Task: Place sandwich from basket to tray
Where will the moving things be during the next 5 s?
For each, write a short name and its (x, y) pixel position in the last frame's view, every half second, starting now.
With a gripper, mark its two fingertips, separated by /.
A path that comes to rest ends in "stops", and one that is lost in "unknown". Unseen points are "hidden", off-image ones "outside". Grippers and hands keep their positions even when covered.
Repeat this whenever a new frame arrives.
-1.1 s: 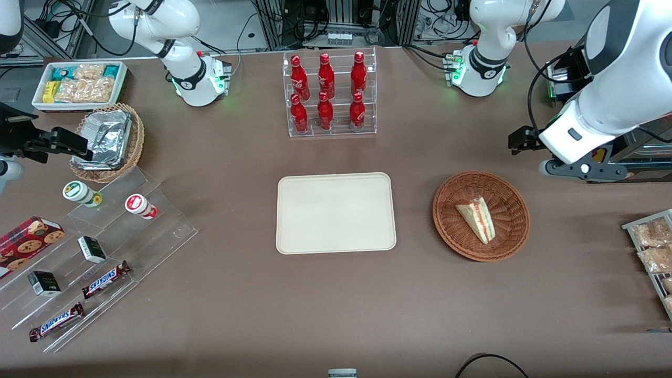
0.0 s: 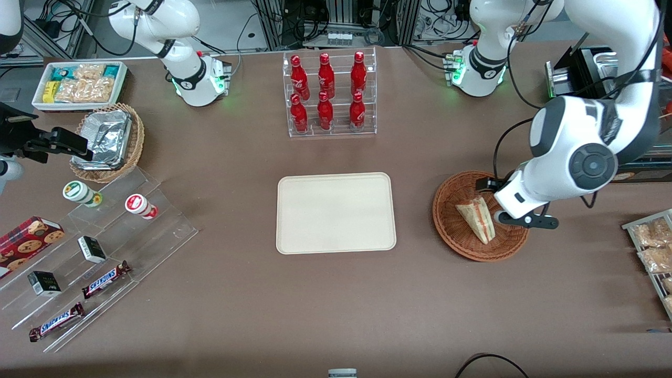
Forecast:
wrapped triangular sandwich: (477, 219) (477, 219) (477, 219) (475, 220) (468, 222) (461, 224) (427, 223) (376, 220) (337, 217) stops
right gripper: (498, 211)/(520, 211) (488, 214)/(508, 212) (477, 218)/(496, 213) (468, 221)/(486, 215) (461, 221)/(478, 216) (454, 222)/(470, 218) (420, 222)/(435, 218) (369, 219)/(384, 218) (330, 217)/(344, 217) stops

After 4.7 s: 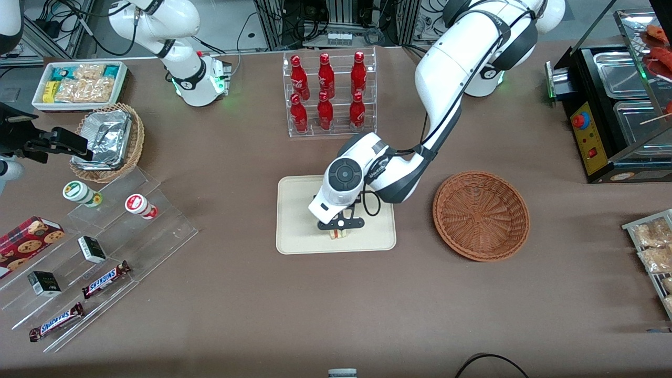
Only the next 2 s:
right gripper: (329, 216)/(344, 216) (326, 216)/(347, 216) (373, 218)/(395, 219) (422, 219)/(444, 222) (462, 220)/(484, 225)

